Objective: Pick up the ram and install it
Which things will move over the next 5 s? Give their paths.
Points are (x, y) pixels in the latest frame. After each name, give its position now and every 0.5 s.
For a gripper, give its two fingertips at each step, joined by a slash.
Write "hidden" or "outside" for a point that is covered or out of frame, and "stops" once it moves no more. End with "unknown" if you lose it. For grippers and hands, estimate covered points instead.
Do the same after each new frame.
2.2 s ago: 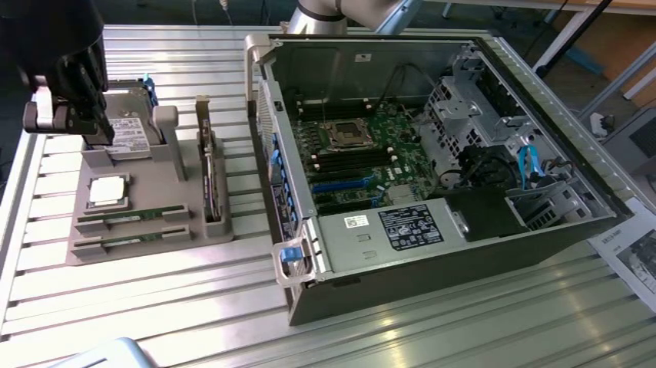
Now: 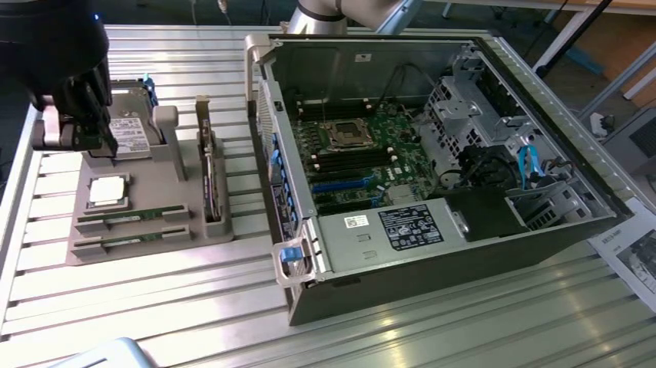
black two-finger gripper: (108, 156)/(110, 147) (109, 161)/(111, 152) (110, 165)/(112, 156) (112, 169)/(114, 159) (114, 173)/(116, 164) (116, 177)/(118, 168) (117, 181)/(120, 172) (119, 186)/(122, 177) (121, 190)/(123, 181) (123, 195)/(125, 186) (125, 200)/(127, 191)

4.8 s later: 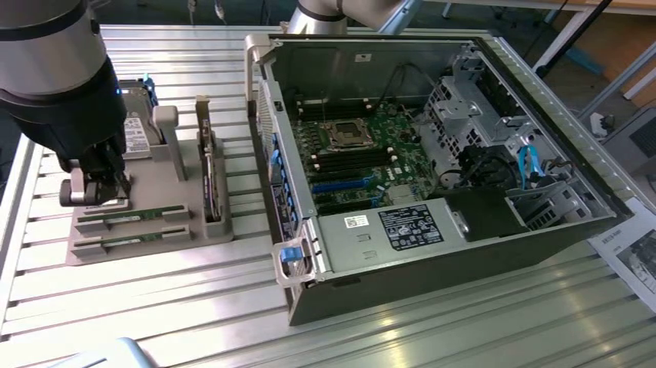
black two-finger gripper: (124, 198)/(126, 189) (125, 203)/(128, 194) (127, 206)/(129, 196) (127, 208)/(129, 197) (127, 208)/(129, 197) (126, 211)/(129, 194) (126, 211)/(129, 194) (126, 211)/(129, 194) (126, 211)/(129, 194) (125, 215)/(130, 193) (124, 218)/(130, 191)

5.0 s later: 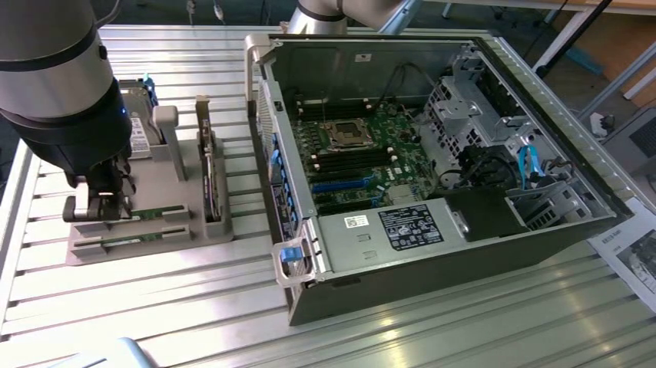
black two-finger gripper: (124, 218)/(130, 191) (125, 218)/(130, 191) (125, 218)/(130, 191) (125, 218)/(130, 192) (127, 221)/(131, 194) (128, 223)/(133, 197) (130, 226)/(134, 200) (132, 229)/(136, 203) (134, 232)/(137, 206) (136, 235)/(139, 209) (138, 238)/(140, 213)

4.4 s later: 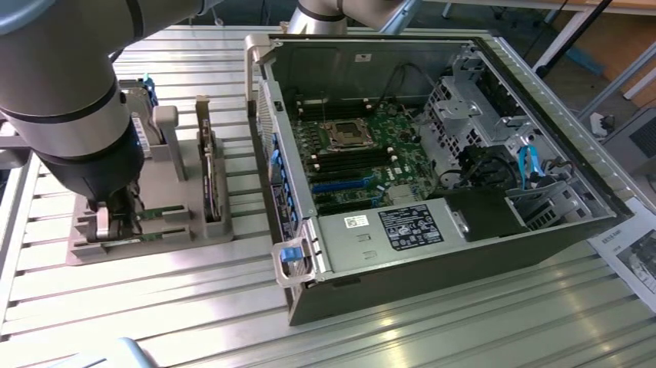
black two-finger gripper: (135, 234)/(138, 209) (137, 238)/(140, 212) (139, 241)/(142, 216) (141, 244)/(143, 218) (142, 245)/(144, 220) stops

